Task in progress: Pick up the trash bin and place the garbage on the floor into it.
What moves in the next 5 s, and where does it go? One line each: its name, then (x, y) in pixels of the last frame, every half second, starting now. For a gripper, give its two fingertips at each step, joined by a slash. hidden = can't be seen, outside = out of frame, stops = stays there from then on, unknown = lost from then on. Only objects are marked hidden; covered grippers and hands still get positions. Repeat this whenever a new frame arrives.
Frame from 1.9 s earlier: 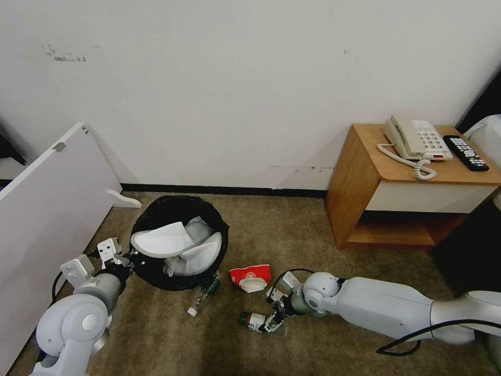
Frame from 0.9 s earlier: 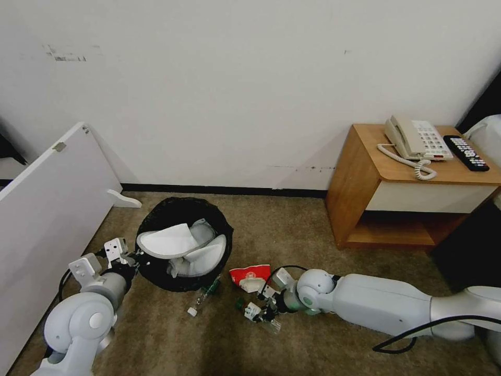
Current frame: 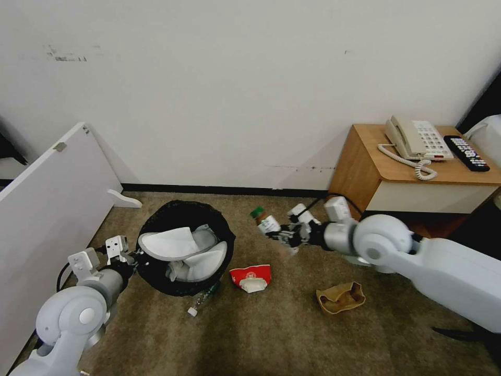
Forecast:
trash bin with black liner: (186, 248) (188, 246) (199, 247) (206, 244) (207, 244) (204, 243) (210, 241) (212, 243) (211, 241) (209, 239) (209, 235)
coffee bottle with green cap: (275, 231) (279, 224) (247, 179) (193, 169) (178, 174) (186, 183) (196, 188) (200, 197) (202, 202) (203, 207) (217, 218)
robot's left gripper: (149, 246)/(150, 246) (150, 242)/(151, 242) (163, 240)/(163, 240) (172, 238)/(173, 238) (173, 238)/(173, 238) (169, 239)/(169, 238) (173, 237)/(173, 237) (176, 237)/(176, 237) (174, 235)/(174, 235) stops
robot's right gripper: (273, 228)/(268, 233) (282, 225)/(276, 230) (252, 177)/(245, 183) (194, 163)/(186, 170) (183, 170)/(175, 177) (189, 179)/(182, 186) (200, 184)/(194, 191) (202, 192)/(196, 199) (206, 196)/(200, 203) (206, 201)/(200, 209) (211, 196)/(197, 219)

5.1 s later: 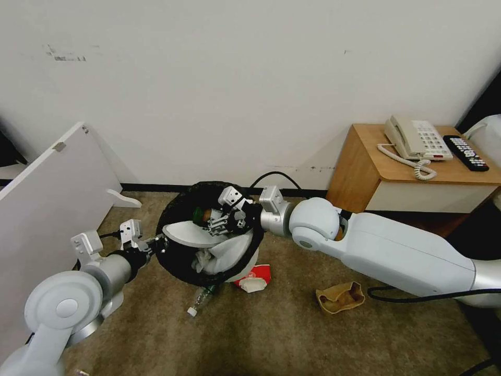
trash bin with black liner: (209, 234) (208, 233) (207, 240) (204, 251) (197, 248) (195, 244) (196, 246) (197, 248) (197, 252) (196, 252) (195, 248)
coffee bottle with green cap: (221, 220) (218, 218) (216, 226) (215, 240) (207, 237) (205, 232) (206, 234) (207, 236) (207, 239) (207, 239) (205, 236)
robot's left gripper: (173, 233)/(173, 233) (174, 234)/(174, 234) (171, 241)/(172, 241) (168, 249)/(169, 249) (158, 245)/(158, 245) (156, 240)/(157, 240) (157, 243)/(157, 242) stops
robot's right gripper: (213, 195)/(196, 221) (212, 190)/(194, 221) (210, 165)/(187, 197) (230, 148)/(203, 182) (273, 167)/(248, 197) (291, 209)/(265, 226) (311, 237)/(283, 235) (324, 251)/(297, 236) (325, 260)/(300, 238) (350, 274)/(318, 265) (372, 256)/(346, 276)

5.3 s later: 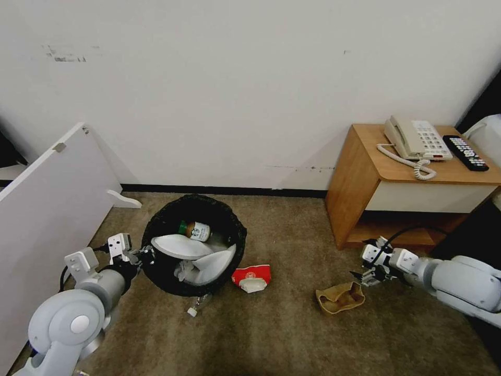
coffee bottle with green cap: (204, 233) (200, 231) (198, 230) (196, 231) (196, 232) (197, 232) (197, 234) (197, 235) (196, 237) stops
robot's left gripper: (156, 243)/(157, 243) (154, 242)/(155, 242) (151, 242)/(152, 242) (150, 242)/(150, 242) (150, 243)/(151, 243) (151, 243)/(152, 243) (150, 245)/(151, 245) (150, 246)/(151, 246) (150, 249)/(150, 248) stops
robot's right gripper: (366, 241)/(351, 271) (355, 246)/(349, 278) (355, 255)/(351, 289) (354, 261)/(350, 295) (351, 264)/(348, 299) (345, 265)/(342, 300) (339, 275)/(335, 308) (346, 277)/(343, 310) (340, 281)/(337, 314) stops

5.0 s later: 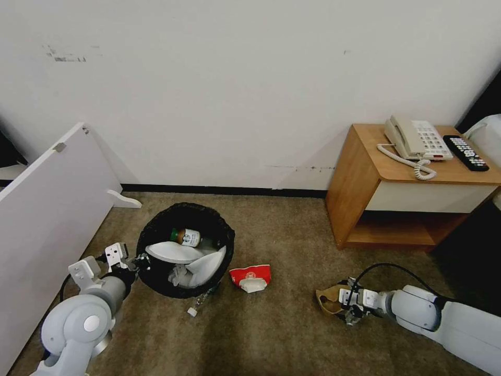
robot's right gripper: (340, 283)/(337, 314) (342, 281)/(338, 310) (339, 282)/(335, 312) (338, 282)/(335, 311) (332, 285)/(329, 315) (330, 290)/(327, 316) (322, 293)/(320, 312) (319, 298)/(318, 306) (321, 299)/(320, 303) (323, 298)/(323, 301) (324, 297)/(324, 297)

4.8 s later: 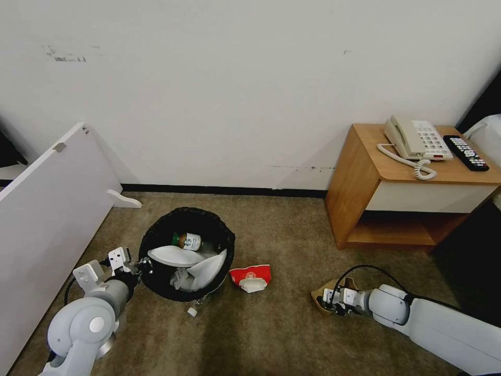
trash bin with black liner: (186, 255) (188, 255) (189, 255) (188, 255) (191, 257) (204, 262) (223, 263) (235, 253) (243, 243) (244, 235) (247, 238)
coffee bottle with green cap: (196, 244) (198, 244) (199, 244) (197, 244) (200, 245) (214, 250) (231, 250) (243, 240) (251, 229) (252, 221) hidden
brown paper bag: (335, 296) (336, 293) (336, 285) (328, 260) (316, 232) (299, 199) (280, 178) (257, 181) (247, 191) (251, 209) (239, 224)
robot's left gripper: (152, 256)/(152, 255) (153, 257)/(154, 257) (155, 258)/(156, 258) (153, 259)/(153, 258) (154, 260)/(155, 259) (169, 257)/(169, 257) (189, 255)/(189, 255) (200, 245)/(200, 245) (205, 229)/(205, 229) (207, 228)/(208, 228) (212, 231)/(212, 231)
robot's right gripper: (323, 298)/(323, 298) (324, 296)/(324, 296) (329, 285)/(329, 285) (324, 264)/(324, 264) (306, 232)/(306, 232) (292, 198)/(292, 198) (270, 159)/(269, 160) (244, 167)/(244, 168) (243, 188)/(243, 188) (246, 208)/(246, 208) (232, 219)/(232, 219)

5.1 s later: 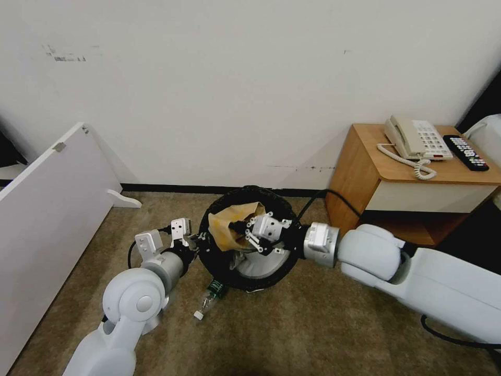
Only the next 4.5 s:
trash bin with black liner: (248, 239) (247, 237) (245, 235) (242, 237) (237, 238) (234, 239) (225, 244) (216, 250) (206, 258) (197, 267)
coffee bottle with green cap: hidden hidden (254, 221) (250, 223) (245, 225) (242, 227) (232, 235) (223, 243) (214, 251) (204, 258)
brown paper bag: (236, 226) (233, 232) (231, 238) (228, 245) (224, 256) (222, 260) (214, 263) (206, 266) (196, 270) (186, 275)
robot's left gripper: (212, 230)/(213, 230) (209, 228)/(210, 228) (207, 226)/(207, 226) (204, 229)/(205, 229) (200, 229)/(201, 229) (196, 232)/(196, 232) (194, 233)/(194, 233) (179, 246)/(179, 246) (166, 259)/(167, 258) (156, 267)/(156, 267)
robot's right gripper: (230, 223)/(230, 223) (219, 240)/(219, 241) (219, 241)/(219, 241) (220, 220)/(215, 238) (226, 203)/(213, 244) (242, 202)/(228, 242) (252, 196)/(238, 232) (256, 168)/(237, 203) (264, 166)/(241, 202) (265, 172)/(243, 208)

